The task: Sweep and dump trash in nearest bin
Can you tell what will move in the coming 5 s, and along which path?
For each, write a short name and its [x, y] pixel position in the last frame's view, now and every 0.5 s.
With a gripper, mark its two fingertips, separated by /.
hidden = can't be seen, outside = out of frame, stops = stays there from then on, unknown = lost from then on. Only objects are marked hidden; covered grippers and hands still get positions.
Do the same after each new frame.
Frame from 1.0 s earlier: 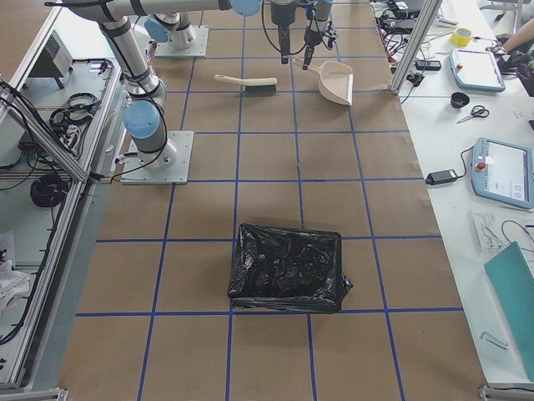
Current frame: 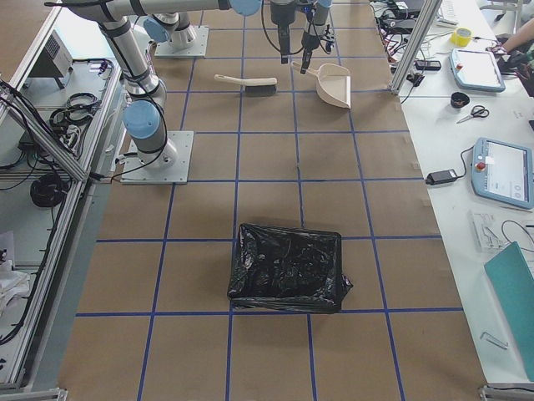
robot's left gripper: [302, 70]/[302, 75] [302, 71]/[302, 75] [303, 69]/[302, 76] [305, 64]/[304, 75] [307, 52]/[306, 65] [310, 32]/[309, 47] [307, 10]/[309, 25] outside/[308, 3] outside outside outside

